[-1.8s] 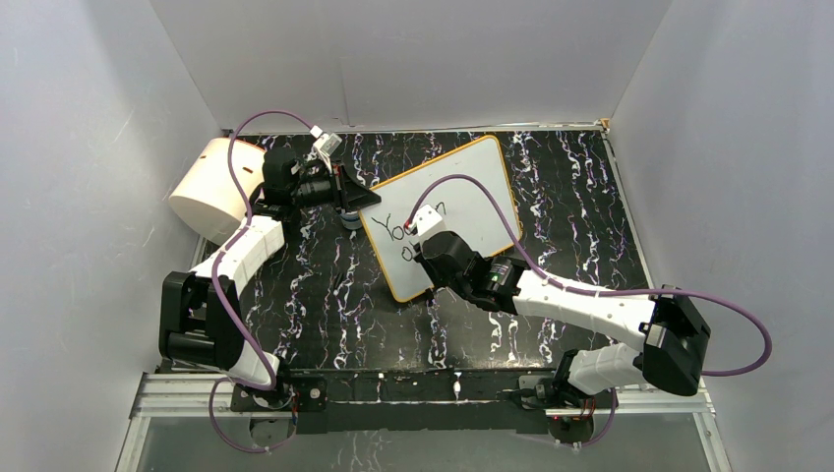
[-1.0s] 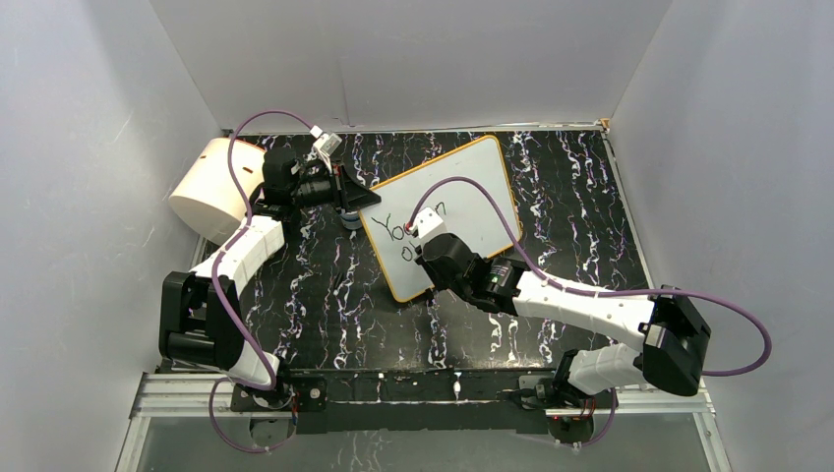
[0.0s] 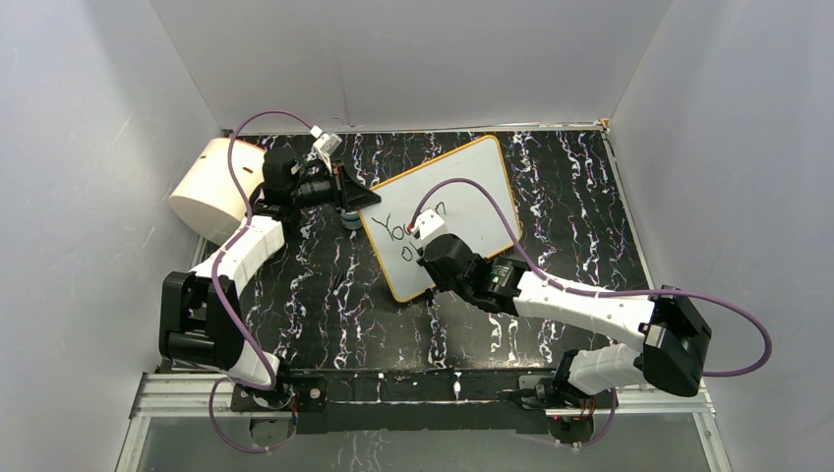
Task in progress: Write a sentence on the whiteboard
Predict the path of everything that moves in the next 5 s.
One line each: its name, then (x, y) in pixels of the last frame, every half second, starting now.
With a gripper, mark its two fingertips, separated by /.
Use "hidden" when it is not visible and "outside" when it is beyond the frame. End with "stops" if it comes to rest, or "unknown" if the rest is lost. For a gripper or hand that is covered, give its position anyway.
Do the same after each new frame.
marker pen: (424, 254) (425, 249) (427, 244) (427, 240) (431, 238) (433, 241) stops
robot's right gripper: (435, 265)/(437, 263) (435, 263)/(438, 261) (437, 256)/(439, 254) (435, 248)/(437, 246) (438, 247)/(441, 245) (440, 255)/(443, 253) (439, 253)/(442, 251) (445, 252)/(447, 250) (446, 246)/(449, 245) (443, 246)/(446, 245) (440, 249)/(442, 247)

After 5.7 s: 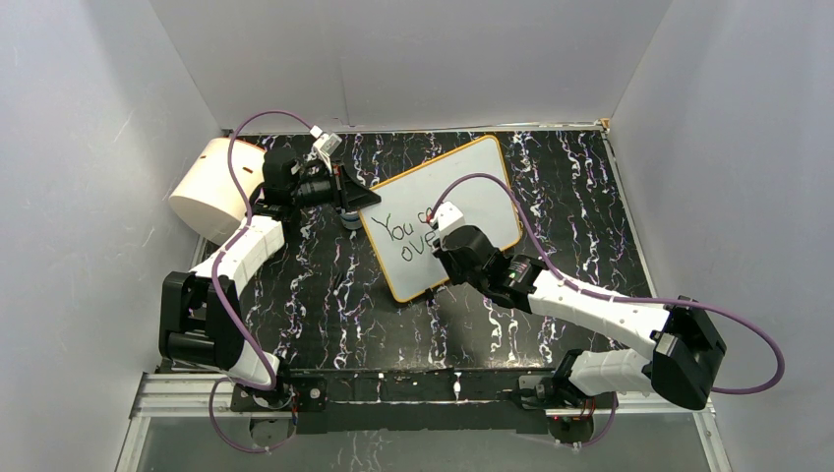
marker pen: (440, 245) (443, 244) (451, 237) (449, 237) (447, 236) (448, 241) (448, 242) (448, 241) (447, 237) (446, 234) (448, 230)
robot's right gripper: (446, 259)/(449, 257) (451, 256)/(453, 255) (453, 248)/(456, 247) (450, 244)/(453, 243) (451, 249)/(453, 247) (454, 258)/(457, 257) (455, 259)/(457, 257) (455, 257)/(457, 256) (453, 252)/(456, 251) (451, 246)/(454, 244) (454, 244)/(456, 242)

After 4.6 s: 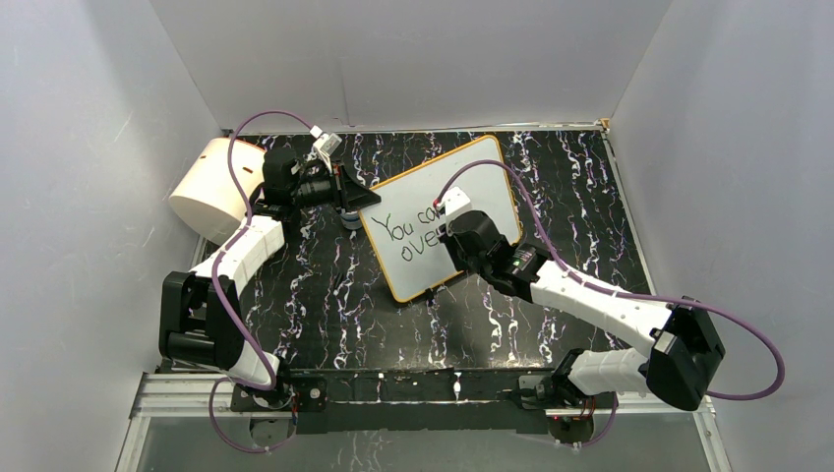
marker pen: (446, 232) (449, 229) (454, 226) (458, 225) (459, 225) (457, 226) (456, 229) (458, 233) (465, 231) stops
robot's right gripper: (451, 245)/(454, 243) (454, 243)/(457, 242) (457, 241)/(460, 239) (460, 241)/(462, 240) (463, 240)/(465, 239) (461, 242)/(464, 241) (458, 246)/(461, 245) (462, 255)/(465, 254) (469, 251)/(471, 249) stops

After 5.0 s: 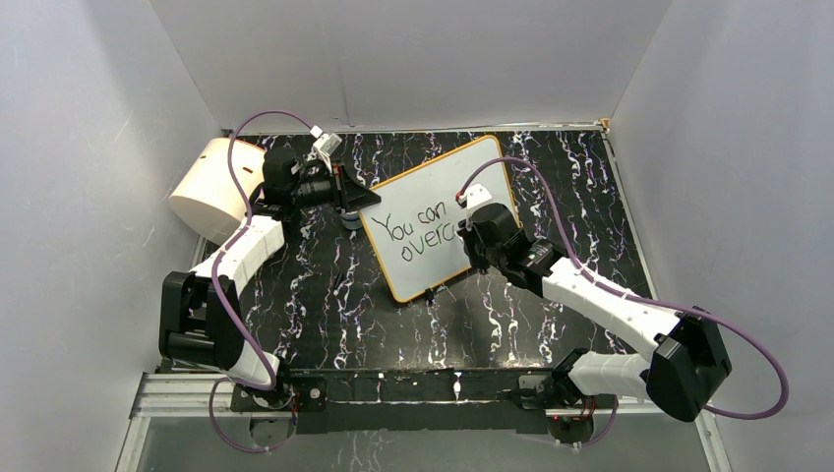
marker pen: (467, 227) (468, 229) (473, 226) (474, 222) (472, 217) (469, 216) (468, 221) (476, 218) stops
robot's right gripper: (467, 247)/(470, 246) (471, 252)/(474, 251) (476, 248)/(479, 247) (477, 245)/(480, 244) (474, 236)/(476, 235) (469, 237)/(471, 236) (467, 243)/(470, 242) (476, 240)/(479, 239) stops

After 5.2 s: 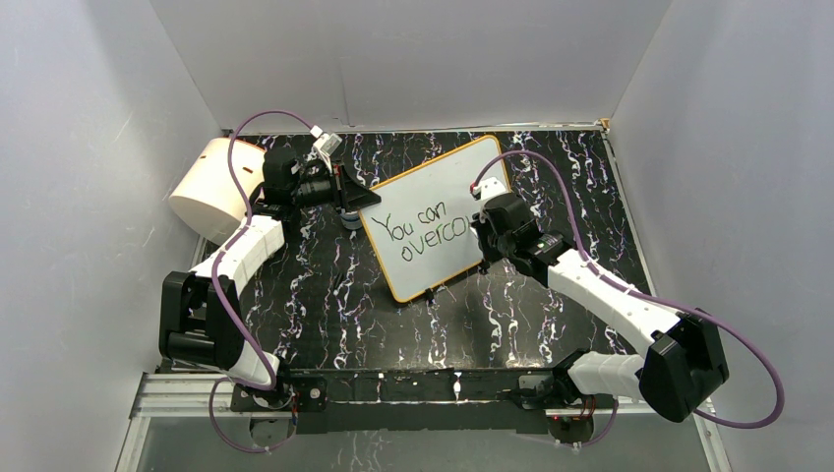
marker pen: (480, 220) (480, 223) (480, 220) (480, 214) (483, 208) (485, 214) (486, 220) (486, 216) (485, 206) (488, 203) (491, 205)
robot's right gripper: (482, 243)/(485, 242) (482, 246)/(485, 244) (482, 242)/(485, 241) (480, 234)/(483, 233) (484, 229)/(487, 228) (486, 239)/(489, 238) (489, 245)/(492, 244) (487, 240)/(490, 239) (483, 229)/(486, 228) (487, 224)/(490, 223) (492, 236)/(495, 236)

